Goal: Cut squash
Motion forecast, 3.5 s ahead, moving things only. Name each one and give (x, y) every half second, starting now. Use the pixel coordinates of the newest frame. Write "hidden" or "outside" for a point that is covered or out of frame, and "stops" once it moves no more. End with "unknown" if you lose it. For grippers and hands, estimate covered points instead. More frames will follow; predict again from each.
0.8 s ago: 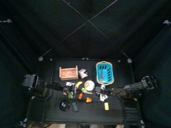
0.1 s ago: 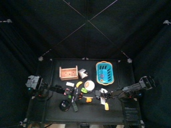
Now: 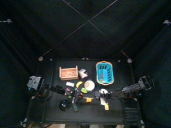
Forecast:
orange toy squash half: (89, 101) (89, 101) (89, 101) (89, 101) (89, 101) (89, 101) (89, 102) (89, 106)

